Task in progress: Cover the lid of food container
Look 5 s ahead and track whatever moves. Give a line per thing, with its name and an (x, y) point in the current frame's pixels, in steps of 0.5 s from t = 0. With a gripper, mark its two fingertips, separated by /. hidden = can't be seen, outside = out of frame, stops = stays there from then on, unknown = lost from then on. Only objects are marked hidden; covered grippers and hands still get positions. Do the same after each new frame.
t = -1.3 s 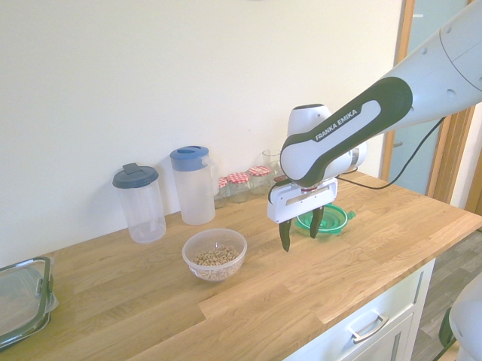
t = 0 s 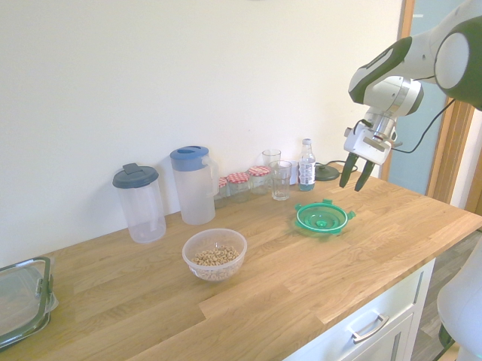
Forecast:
green round container lid: (322, 218) (322, 218) (322, 218) (320, 219) (319, 220) (319, 220) (319, 219) (320, 185) (312, 170) (300, 168) (281, 173)
robot gripper: (341, 188)/(356, 191) (339, 199)/(352, 206) (322, 208)/(336, 214) (314, 209)/(326, 217) (320, 214)/(328, 219) (325, 219)/(329, 221) (326, 220)/(329, 221) (329, 185)/(331, 185) (320, 165)/(323, 164) (306, 158)/(309, 157) (281, 160)/(282, 158)

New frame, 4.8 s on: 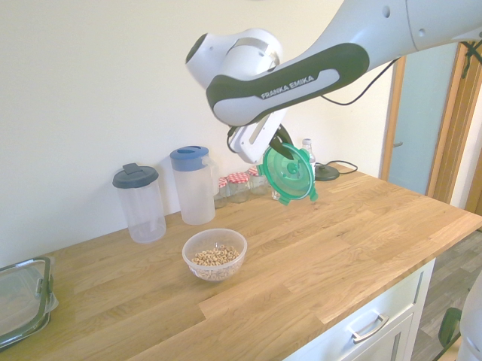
green round container lid: (289, 172) (267, 174) (232, 191) (223, 212) (221, 224) (221, 226) (221, 229) (219, 232) (217, 237) (214, 242) (212, 247)
robot gripper: (292, 159)/(294, 157) (263, 162)/(264, 160) (226, 183)/(227, 180) (215, 206)/(216, 203) (210, 221)/(211, 218) (210, 224)/(211, 220) (210, 228)/(211, 223) (208, 235)/(210, 224) (202, 246)/(206, 226) (197, 257)/(203, 227) (178, 277)/(195, 238)

